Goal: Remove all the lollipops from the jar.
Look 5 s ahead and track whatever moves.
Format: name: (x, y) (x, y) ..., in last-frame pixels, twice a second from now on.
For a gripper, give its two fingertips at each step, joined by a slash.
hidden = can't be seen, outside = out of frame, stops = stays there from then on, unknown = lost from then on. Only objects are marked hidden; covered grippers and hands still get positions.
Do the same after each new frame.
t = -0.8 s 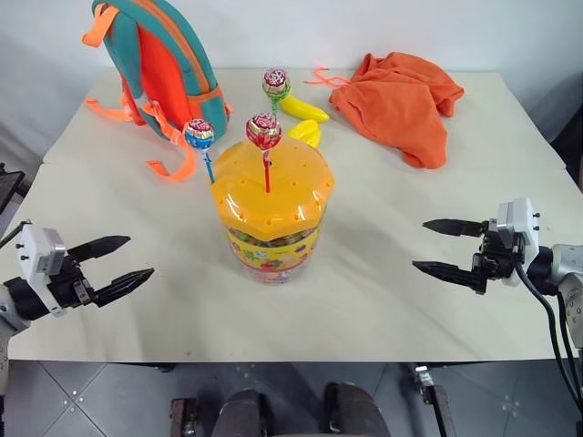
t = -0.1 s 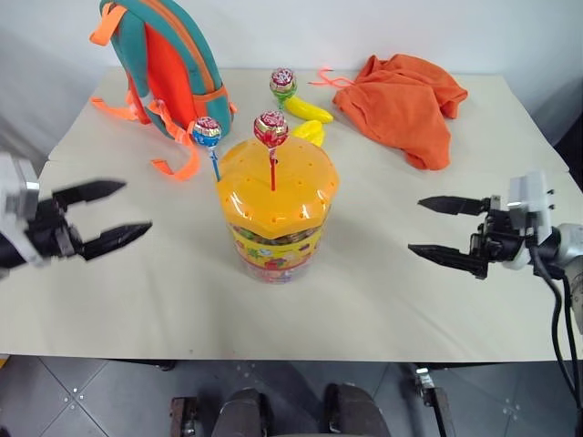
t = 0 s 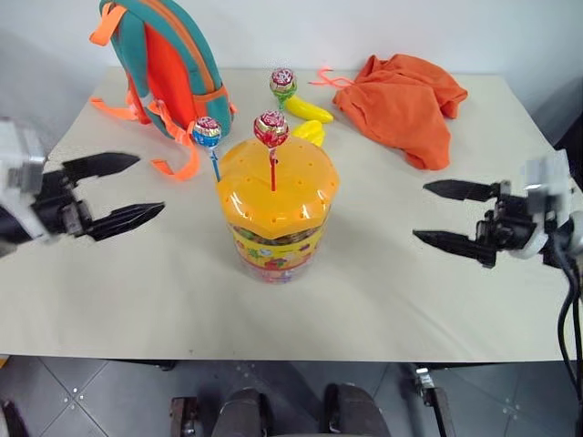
blue lollipop: (209, 141) (207, 142) (177, 99) (148, 57) (87, 183) (66, 266) (66, 276) hidden hidden hidden (70, 274)
red lollipop: (271, 140) (269, 141) (267, 140) (265, 139) (269, 139) (272, 138) (272, 139) (270, 139) (271, 122) (249, 41) (165, 101)
left gripper: (140, 158)/(165, 204) (228, 145)/(235, 200) (200, 106)/(206, 138) (172, 67)/(177, 76) (104, 196)/(107, 200) (81, 257)/(84, 261) (131, 216)/(133, 232) (237, 174)/(232, 219) (300, 132)/(293, 179) (288, 38)/(289, 55) (190, 100)/(194, 104)
right gripper: (423, 187)/(412, 232) (418, 174)/(418, 235) (416, 173)/(417, 235) (414, 171)/(416, 236) (400, 171)/(403, 232) (393, 167)/(395, 226) (396, 163)/(398, 223) (404, 158)/(403, 221) (410, 156)/(407, 220) (414, 150)/(410, 215) (409, 146)/(405, 210)

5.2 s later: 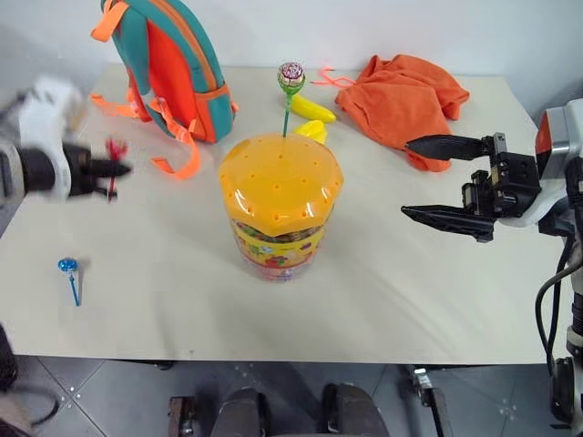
blue lollipop: (70, 274) (70, 274) (70, 274) (70, 274) hidden hidden (71, 272) (74, 270) (78, 267) stops
red lollipop: (115, 162) (133, 206) (146, 212) (148, 215) (146, 216) (150, 215) hidden hidden (153, 211) stops
green lollipop: (290, 88) (293, 87) (293, 87) (294, 87) (297, 87) (297, 85) (293, 58) (262, 67) (177, 189) (167, 229) (178, 238)
left gripper: (128, 167)/(131, 170) (141, 220)/(144, 224) (148, 236)/(153, 241) (169, 198)/(176, 215) (212, 112)/(223, 155) (277, 80)/(284, 123) (318, 67)/(322, 86) (287, 83)/(290, 89) (189, 203)/(193, 207) (171, 238)/(176, 242) (146, 254)/(152, 260)
right gripper: (404, 145)/(401, 208) (401, 145)/(399, 207) (400, 144)/(397, 207) (402, 142)/(398, 205) (410, 137)/(401, 201) (415, 140)/(403, 203) (419, 142)/(404, 205) (417, 138)/(405, 202) (410, 132)/(401, 195) stops

